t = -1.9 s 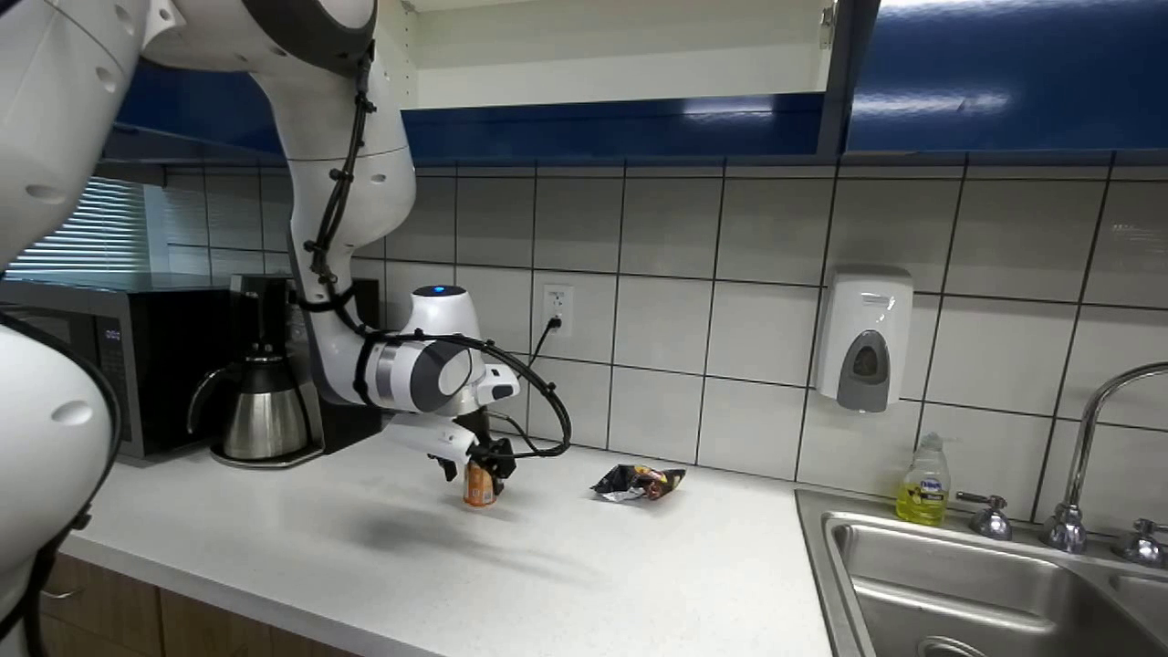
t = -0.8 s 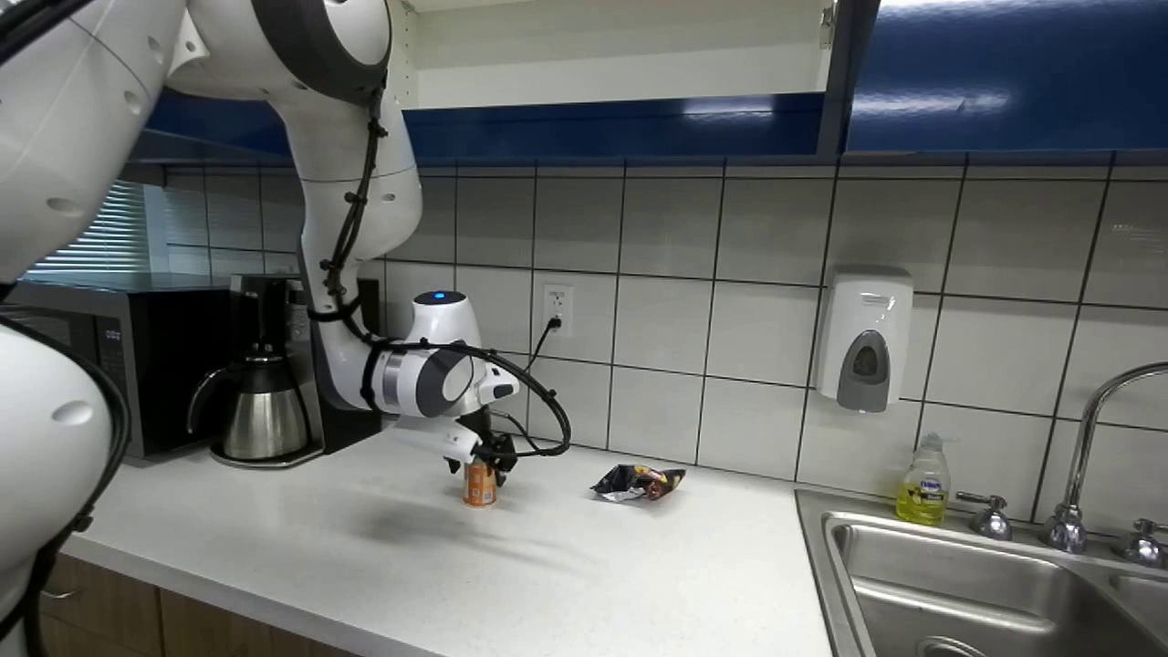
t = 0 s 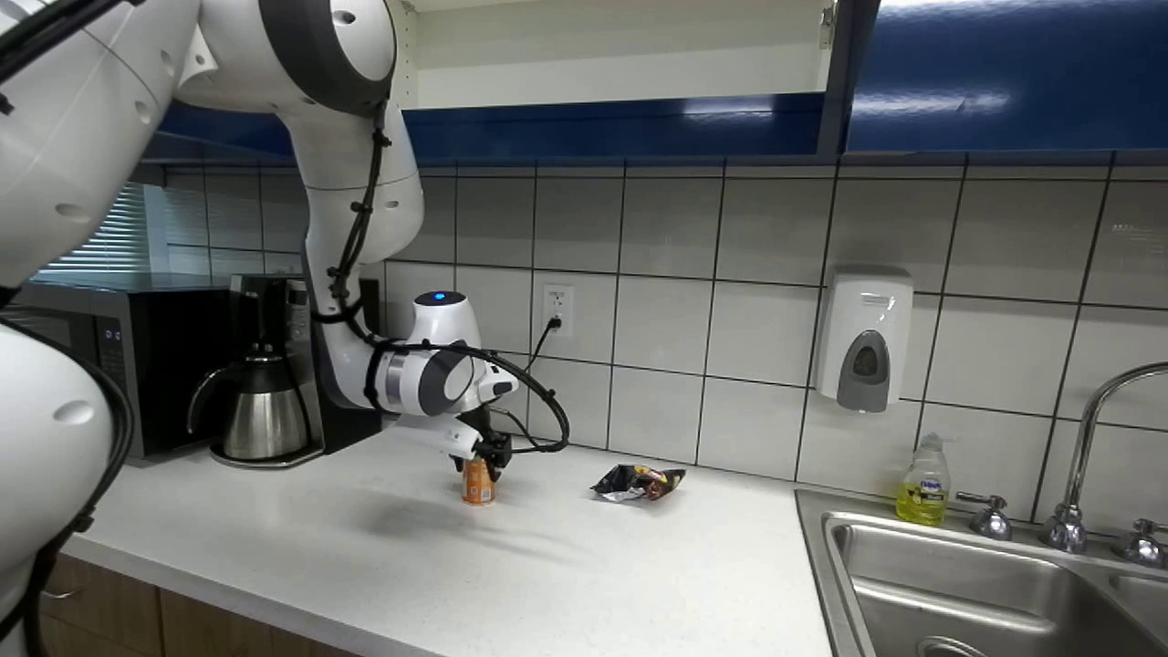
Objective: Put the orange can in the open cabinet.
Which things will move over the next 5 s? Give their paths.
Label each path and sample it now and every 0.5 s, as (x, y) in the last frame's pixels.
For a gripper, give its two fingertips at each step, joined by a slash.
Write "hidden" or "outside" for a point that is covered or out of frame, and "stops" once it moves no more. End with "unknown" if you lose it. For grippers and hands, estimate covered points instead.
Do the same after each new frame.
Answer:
orange can: (478, 471) (480, 469) (480, 469) (483, 463) (483, 454) (480, 432) (479, 398) (477, 351) (473, 291) (468, 244) (462, 208)
gripper: (495, 476)/(462, 469) (494, 475)/(466, 469) (495, 475)/(467, 469) (501, 471)/(472, 464) (499, 459)/(469, 452) (494, 441)/(463, 435) (498, 406)/(466, 401) (496, 355)/(464, 350) (491, 294)/(460, 289) (484, 246)/(455, 242) (480, 212)/(451, 209)

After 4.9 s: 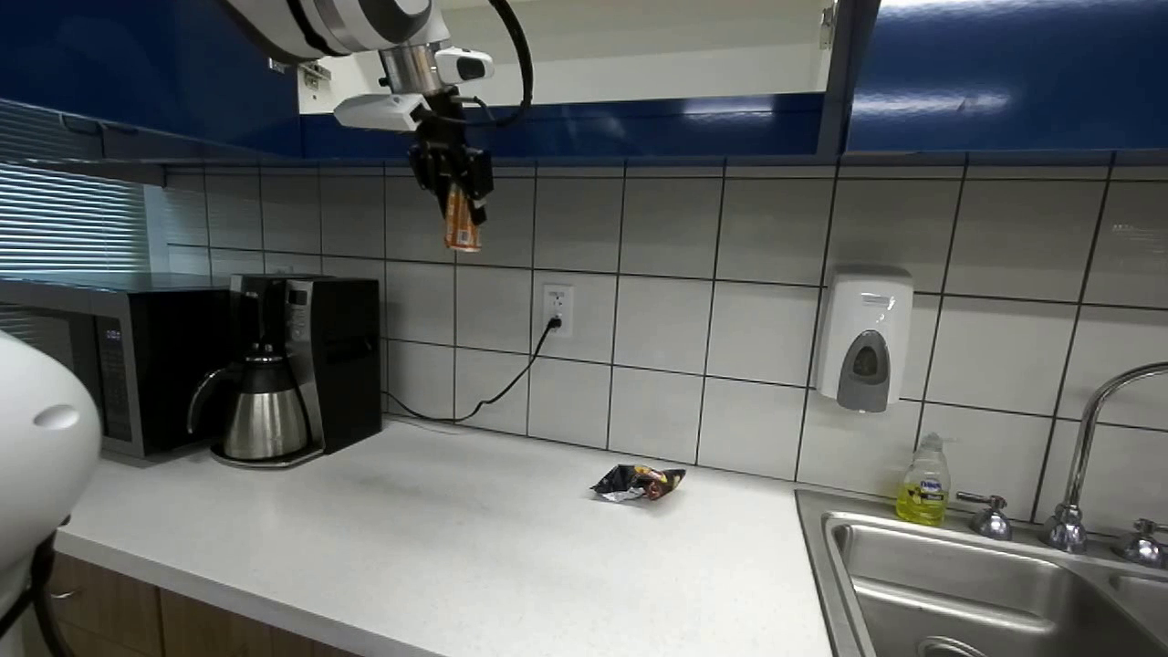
orange can: (464, 217) (457, 181) (453, 146) (456, 114) (461, 93) (466, 80) (471, 68) (482, 73) (493, 77) stops
gripper: (481, 221)/(452, 217) (475, 185)/(447, 183) (468, 150)/(441, 148) (471, 115)/(446, 115) (474, 94)/(450, 95) (475, 75)/(453, 78) (484, 69)/(463, 73) (494, 80)/(473, 83) (506, 83)/(481, 87) (514, 89)/(485, 93) (519, 86)/(489, 90)

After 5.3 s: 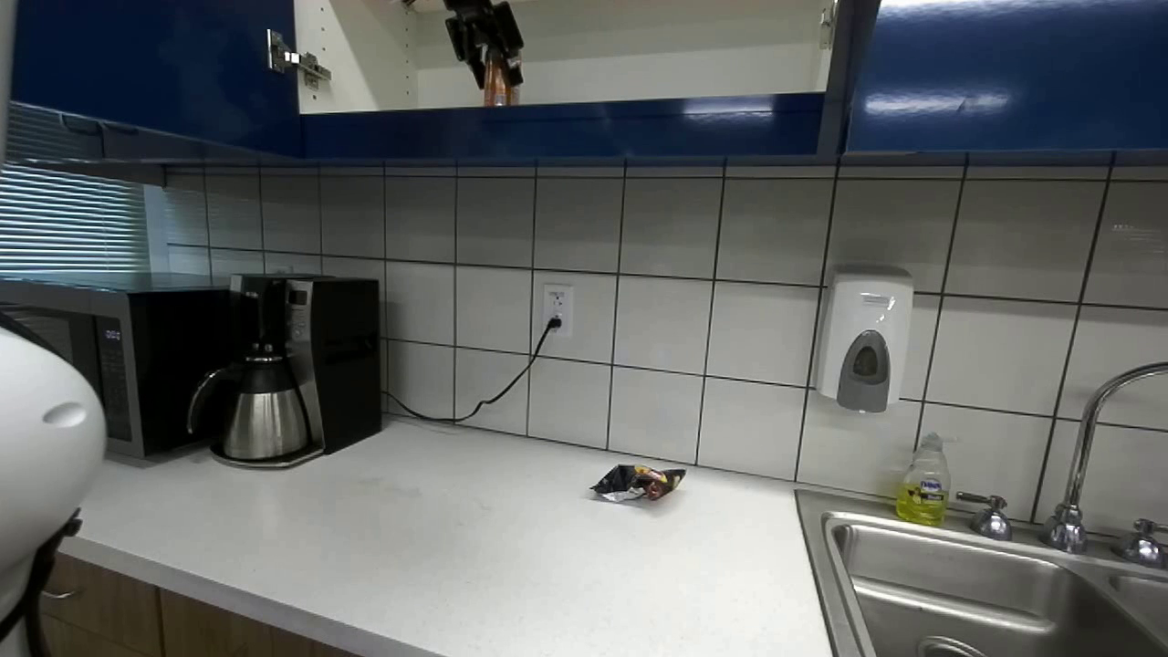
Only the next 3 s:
gripper: (519, 83)/(487, 87) (516, 90)/(481, 93) (508, 88)/(468, 90) (489, 92)/(443, 93) (477, 150)/(430, 148) (475, 237)/(426, 233) (476, 297)/(427, 289)

